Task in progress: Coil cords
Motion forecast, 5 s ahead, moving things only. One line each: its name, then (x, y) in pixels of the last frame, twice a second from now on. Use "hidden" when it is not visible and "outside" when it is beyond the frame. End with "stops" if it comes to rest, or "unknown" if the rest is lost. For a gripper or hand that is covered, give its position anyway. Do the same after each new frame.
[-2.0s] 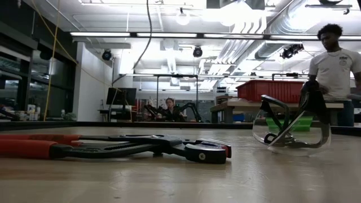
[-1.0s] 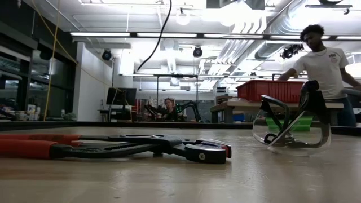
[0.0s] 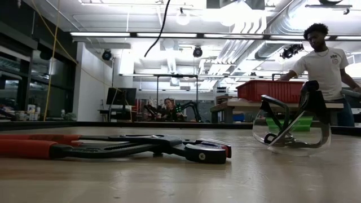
black cord: (162, 29) (141, 24) (120, 19) (125, 21) (127, 20) (155, 39) (183, 59) (144, 45) (194, 46) (161, 45) (175, 46)

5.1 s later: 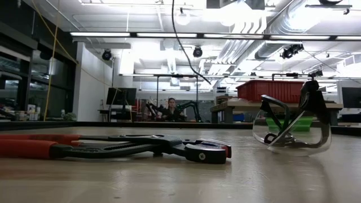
black cord: (181, 46) (144, 33) (136, 29) (147, 30) (169, 35) (179, 42) (163, 43) (147, 36) (154, 39) (153, 42) (157, 47)

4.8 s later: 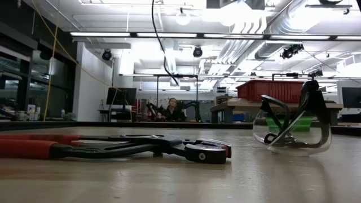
black cord: (161, 44) (152, 52) (170, 45) (166, 40) (160, 37) (160, 37) (170, 37) (169, 41) (182, 52) (178, 47) (175, 43)

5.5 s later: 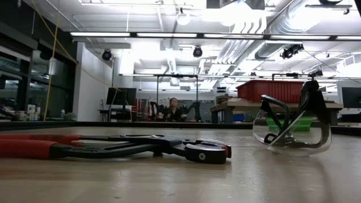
black cord: (172, 38) (171, 35) (171, 32) (175, 28) (165, 27) (164, 26) (163, 23) (160, 20) (156, 17) (145, 17) (136, 17)

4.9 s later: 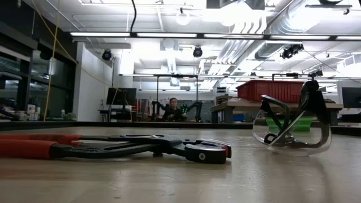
black cord: (135, 16) (140, 19) (144, 22) (146, 28) (148, 34) (150, 38) (154, 36) (160, 28) (168, 25) (182, 20) (178, 22)

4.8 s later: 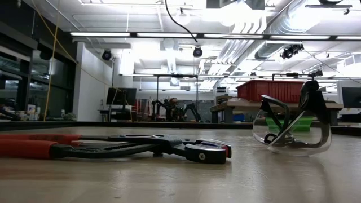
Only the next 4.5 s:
black cord: (178, 24) (178, 20) (179, 19) (170, 12) (160, 6) (156, 4) (163, 3) (162, 10) (162, 23) (163, 29)

